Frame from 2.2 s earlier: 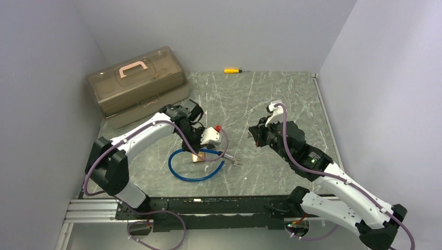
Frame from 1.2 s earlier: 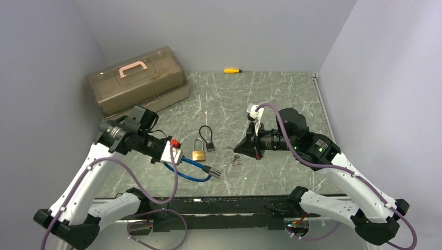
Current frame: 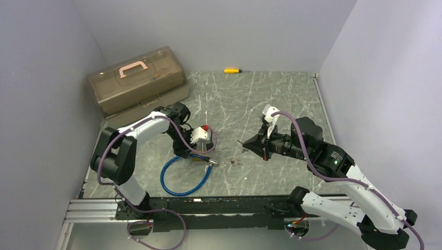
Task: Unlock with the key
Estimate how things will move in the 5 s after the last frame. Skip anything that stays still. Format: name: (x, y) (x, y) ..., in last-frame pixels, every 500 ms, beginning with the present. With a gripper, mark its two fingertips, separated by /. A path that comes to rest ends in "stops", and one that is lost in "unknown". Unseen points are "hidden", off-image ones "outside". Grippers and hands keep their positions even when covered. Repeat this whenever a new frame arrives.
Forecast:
blue cable lock: (188, 175) (188, 175) (188, 175) (188, 175) (189, 169) (185, 158) (176, 152) (180, 148) (183, 147) stops
cable lock key with spare on ring: (243, 146) (245, 145) (246, 144) (248, 143) (249, 141) (243, 140) (226, 143) (220, 143) (217, 146) stops
robot's left gripper: (188, 150)/(187, 158) (203, 150)/(199, 160) (208, 152)/(204, 162) (208, 158)/(205, 165) (206, 158)/(205, 159) (201, 135)/(201, 138) (183, 131)/(183, 134) (191, 129)/(191, 132) stops
robot's right gripper: (243, 144)/(244, 143) (244, 141)/(244, 141) (247, 140)/(247, 140) (248, 139)/(248, 139) (250, 138)/(250, 138) (245, 133)/(245, 133) (224, 141)/(225, 141) (220, 141)/(220, 141) (215, 140)/(216, 139) stops

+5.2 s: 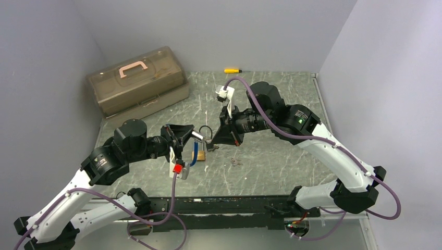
robot's right gripper: (212, 141)/(212, 140) (212, 143)/(212, 142) (213, 144)/(213, 143) (213, 144)/(213, 144) (211, 142)/(212, 142) (211, 141)/(211, 141) (210, 140)/(210, 140) (208, 138)/(208, 137) (207, 138)/(207, 138) (205, 141)/(208, 136) (204, 141)/(209, 131)

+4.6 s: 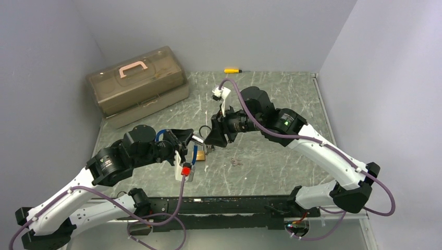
blue cable lock: (180, 148) (180, 148) (180, 148) (190, 154) (189, 157) (191, 160) (191, 160) (192, 157) (195, 151) stops
cable lock key with spare on ring: (209, 146) (209, 146) hidden hidden hidden hidden hidden (215, 148) (219, 138) (221, 133) hidden
robot's left gripper: (193, 133)/(192, 136) (193, 134)/(193, 137) (193, 133)/(193, 136) (194, 124)/(194, 145) (195, 138)/(193, 155) (195, 145)/(194, 156) (195, 152)/(194, 153) (195, 149)/(195, 150) (197, 141)/(198, 143) stops
robot's right gripper: (205, 141)/(210, 133) (202, 142)/(208, 132) (197, 143)/(200, 138) (203, 144)/(205, 140) (205, 148)/(206, 144) (204, 153)/(206, 148) (205, 153)/(206, 148) (219, 134)/(222, 129) (230, 122)/(230, 122) (222, 122)/(222, 121) (213, 125)/(213, 125)

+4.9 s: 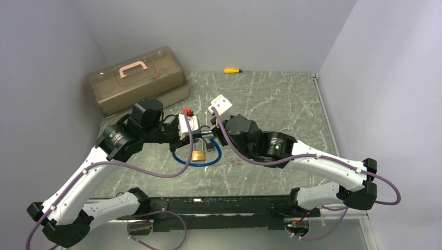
blue cable lock: (197, 148) (191, 152) (196, 149) (197, 152) (197, 156) (196, 157) (195, 157) (192, 159) (191, 161) (188, 160) (181, 165)
cable lock key with spare on ring: hidden hidden (220, 133) (220, 138) (220, 144) (219, 146) (219, 145) (216, 146) (209, 148) (213, 143) (210, 148)
robot's left gripper: (198, 138)/(198, 140) (193, 142)/(193, 143) (198, 139)/(198, 141) (199, 143)/(199, 144) (198, 147)/(198, 148) (198, 147)/(198, 149) (198, 148)/(198, 149) (196, 148)/(196, 149) (193, 149)/(193, 151) (192, 148)/(192, 149) (189, 156)/(189, 157)
robot's right gripper: (214, 125)/(214, 125) (211, 126)/(220, 119) (239, 109)/(246, 105) (226, 140)/(229, 129) (223, 144)/(225, 131) (220, 145)/(220, 140) (220, 141)/(220, 141) (217, 142)/(217, 142) (208, 147)/(208, 146) (211, 140)/(211, 139) (208, 143)/(208, 143)

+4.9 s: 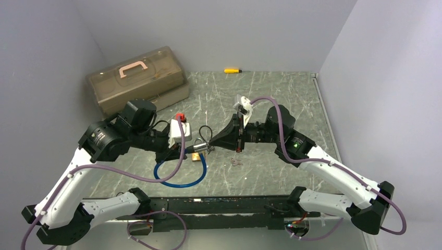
blue cable lock: (181, 165) (178, 160) (186, 142) (189, 140) (190, 139) (196, 138) (202, 138) (207, 134) (207, 126) (219, 124) (233, 123)
cable lock key with spare on ring: (210, 147) (209, 151) (211, 151) (216, 147) (219, 140) (223, 130) (227, 120) (229, 108) (229, 92) (238, 82) (248, 71)
robot's left gripper: (188, 155)/(189, 156) (186, 150)/(186, 152) (192, 132)/(192, 134) (194, 132)/(194, 133) (195, 131)/(195, 132) (201, 133)/(201, 134) (203, 126)/(204, 127) (210, 104)/(210, 106) (210, 95)/(211, 97) (208, 91)/(209, 94) (215, 67)/(216, 68)
robot's right gripper: (208, 143)/(208, 142) (206, 148)/(206, 147) (208, 147)/(208, 147) (213, 140)/(213, 140) (217, 133)/(216, 132) (229, 128)/(230, 119) (233, 127)/(238, 117) (231, 143)/(235, 130) (199, 151)/(205, 136) (195, 146)/(196, 144) (232, 134)/(233, 133)

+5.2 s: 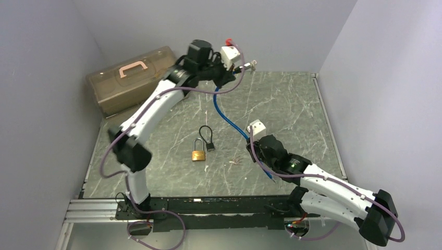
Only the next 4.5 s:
blue cable lock: (240, 122) (246, 131) (248, 129) (251, 133) (252, 137) stops
cable lock key with spare on ring: (253, 66) (252, 87) (249, 97) hidden hidden (244, 102) stops
robot's left gripper: (235, 78)/(236, 79) (237, 96)/(238, 97) (231, 103)/(232, 104) (231, 105)/(234, 110) (231, 98)/(238, 111) (194, 91)/(204, 105) (166, 116)/(179, 128) (160, 124)/(173, 138) stops
robot's right gripper: (248, 146)/(249, 145) (258, 150)/(260, 149) (256, 140)/(265, 139) (253, 132)/(269, 131) (250, 127)/(267, 127) (239, 141)/(255, 140) (232, 161)/(248, 159) (231, 163)/(246, 162) (226, 160)/(238, 158) (220, 166)/(231, 162)

